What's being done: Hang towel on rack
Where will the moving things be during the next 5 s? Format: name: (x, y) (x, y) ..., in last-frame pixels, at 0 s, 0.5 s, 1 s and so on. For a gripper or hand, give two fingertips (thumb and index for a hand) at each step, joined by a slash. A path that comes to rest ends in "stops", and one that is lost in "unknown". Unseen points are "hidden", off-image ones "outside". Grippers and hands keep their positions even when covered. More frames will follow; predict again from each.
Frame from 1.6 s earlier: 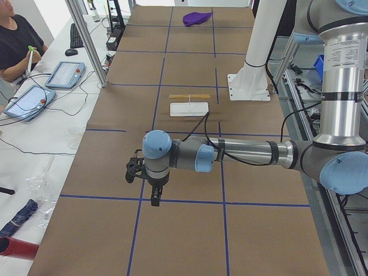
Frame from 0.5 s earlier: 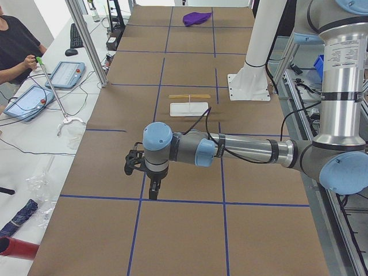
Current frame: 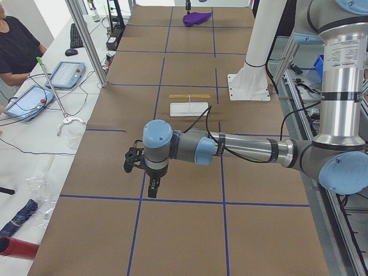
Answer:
purple towel: (196, 18) (196, 18) (196, 18) (194, 19) (191, 19) (185, 21) (173, 25) (160, 30) (165, 35) (171, 40) (176, 45)
hand on the left: outside outside (2, 25)/(5, 30) (1, 26)/(4, 31) (1, 26)/(3, 31) (1, 25)/(2, 28) (1, 20)/(3, 19) (2, 14)/(3, 11) stops
robot's left gripper: (154, 194)/(158, 174) (153, 193)/(158, 173) (151, 191)/(156, 171) (151, 190)/(156, 170) (150, 189)/(156, 169) (134, 172)/(143, 154) (128, 145)/(136, 128) (129, 108)/(132, 91) (144, 83)/(142, 67) (162, 66)/(156, 51) (172, 55)/(164, 41)
robot's right gripper: (189, 15)/(188, 11) (195, 21)/(193, 16) (198, 23)/(195, 18) (197, 23)/(195, 21) (194, 22)/(194, 22) (182, 10)/(182, 10) (165, 3)/(165, 3) (158, 18)/(158, 17) (165, 35)/(165, 35) (171, 35)/(171, 35) (173, 35)/(172, 35)

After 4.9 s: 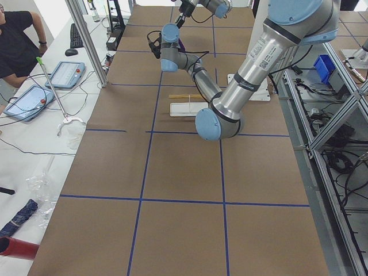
purple towel: (176, 45) (177, 45) (179, 46) (178, 52) (176, 60) (174, 65) (170, 68) (169, 70) (179, 68) (185, 73) (186, 83)
robot's left gripper: (172, 56)/(164, 42) (171, 52)/(163, 39) (170, 48)/(165, 40) (167, 44)/(167, 44) (167, 44)/(167, 44) (166, 44)/(166, 44) (166, 43)/(166, 43) (164, 40)/(164, 39) (174, 43)/(174, 43) (182, 52)/(182, 52) (182, 71)/(182, 71)
robot's right gripper: (172, 35)/(172, 35) (175, 36)/(175, 36) (176, 36)/(176, 36) (177, 36)/(176, 36) (178, 36)/(177, 36) (182, 33)/(179, 34) (194, 26)/(192, 25) (195, 22)/(194, 16) (194, 18)/(191, 10) (189, 12)/(185, 4) (184, 10)/(182, 3)

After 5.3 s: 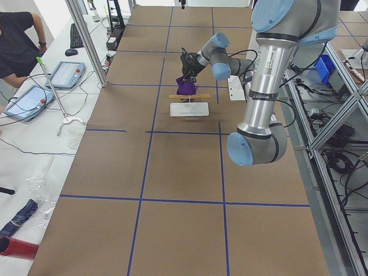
purple towel: (186, 87) (186, 94) (185, 102) stops
robot's left gripper: (180, 87)/(180, 87) (178, 103)/(178, 103) (179, 112)/(177, 106) (178, 117)/(177, 106) (163, 126)/(167, 116) (149, 159)/(156, 146) (149, 193)/(157, 175) (154, 195)/(160, 175) (160, 203)/(166, 183) stops

